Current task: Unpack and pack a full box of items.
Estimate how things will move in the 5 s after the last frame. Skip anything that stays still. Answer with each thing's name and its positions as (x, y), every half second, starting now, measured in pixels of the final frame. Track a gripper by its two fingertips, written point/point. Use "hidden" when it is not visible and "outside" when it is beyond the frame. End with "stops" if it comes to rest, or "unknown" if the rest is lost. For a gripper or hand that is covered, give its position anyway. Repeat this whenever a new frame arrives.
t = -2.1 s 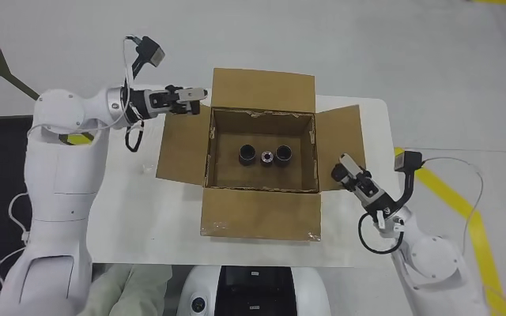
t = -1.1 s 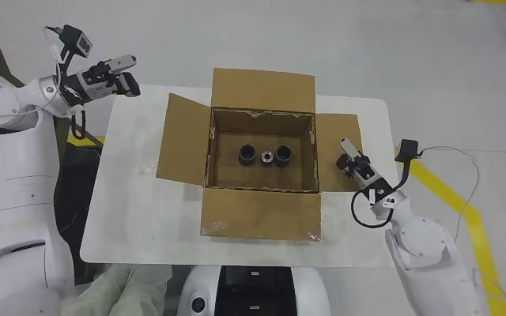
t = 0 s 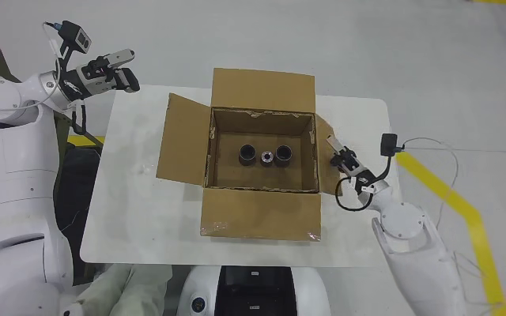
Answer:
robot's right gripper: (329, 136)/(336, 155) (316, 140)/(324, 159) (324, 126)/(336, 141) (274, 137)/(301, 138) (261, 153)/(295, 143) (261, 154)/(295, 143) (259, 165)/(292, 141) (263, 166)/(293, 133) (263, 170)/(291, 135) (267, 170)/(288, 132) (273, 169)/(290, 131)

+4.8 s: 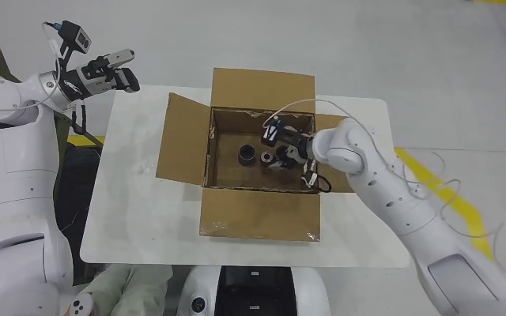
dark metal sleeve: (282, 156) (282, 156) (282, 155) (282, 155) (282, 154) (282, 152) (284, 150) (299, 148) (329, 142) (352, 143) (373, 145)
robot's right gripper: (270, 170)/(288, 130) (276, 166)/(288, 134) (277, 168)/(288, 137) (276, 170)/(286, 139) (278, 160)/(283, 142) (277, 158)/(283, 139) (279, 159)/(287, 138) (289, 159)/(300, 137) (323, 148)/(338, 129) (357, 142)/(376, 128) (373, 143)/(393, 134)

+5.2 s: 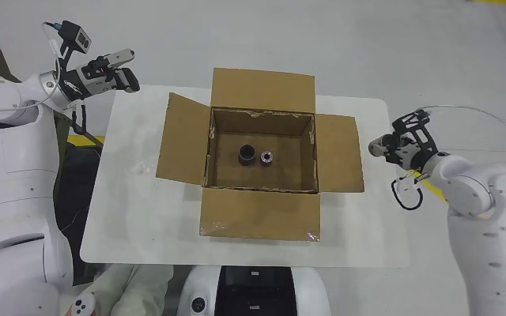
dark metal sleeve: (381, 146) (379, 152) (378, 158) (377, 161) (377, 162) (377, 163) (377, 163) hidden (377, 163) stops
robot's right gripper: (373, 145)/(392, 138) (368, 154)/(385, 149) (365, 157)/(383, 154) (367, 157)/(386, 156) (364, 157)/(391, 157) (368, 148)/(404, 148) (365, 137)/(412, 134) (334, 137)/(383, 120) (289, 155)/(330, 123) (264, 166)/(294, 127) (259, 167)/(280, 131)

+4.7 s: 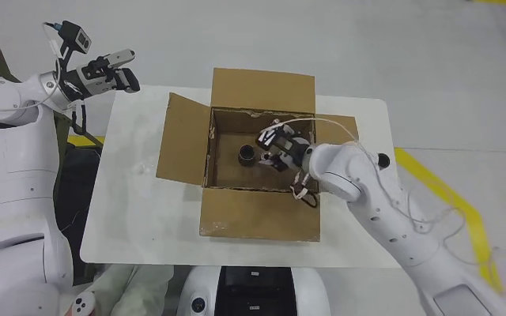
small silver bushing: (266, 159) (266, 159) (266, 159) (266, 159) (267, 155) (268, 152) (269, 150) (276, 151) (294, 155) (324, 160) (354, 169)
robot's right gripper: (259, 165)/(285, 127) (258, 168)/(278, 133) (255, 174)/(272, 139) (257, 172)/(274, 139) (260, 164)/(271, 144) (262, 153)/(266, 146) (264, 151)/(268, 143) (272, 151)/(278, 143) (288, 155)/(294, 147) (314, 163)/(321, 155) (349, 173)/(357, 167)

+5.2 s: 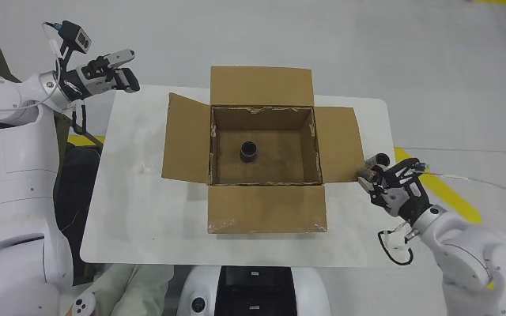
small silver bushing: (365, 174) (368, 177) (372, 181) (375, 185) (376, 182) (376, 181) (376, 181) (376, 181) (376, 181) hidden hidden
robot's right gripper: (359, 176)/(368, 171) (372, 187)/(381, 184) (369, 187)/(377, 185) (368, 183)/(376, 182) (369, 180)/(377, 180) (361, 180)/(389, 179) (369, 175)/(406, 173) (378, 158)/(416, 155) (336, 152)/(379, 135) (287, 156)/(319, 130) (261, 156)/(287, 129)

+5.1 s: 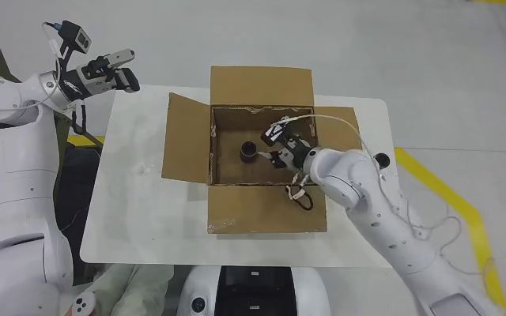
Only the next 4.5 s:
dark metal sleeve: (248, 152) (248, 152) (248, 152) (248, 151) (247, 149) (247, 146) (252, 143) (277, 140) (323, 149) (352, 162)
robot's right gripper: (257, 156)/(281, 131) (246, 159)/(266, 136) (240, 161)/(262, 136) (236, 163)/(259, 137) (241, 156)/(252, 143) (240, 151)/(251, 138) (240, 149)/(253, 134) (269, 147)/(284, 132) (310, 153)/(328, 142) (342, 163)/(363, 154)

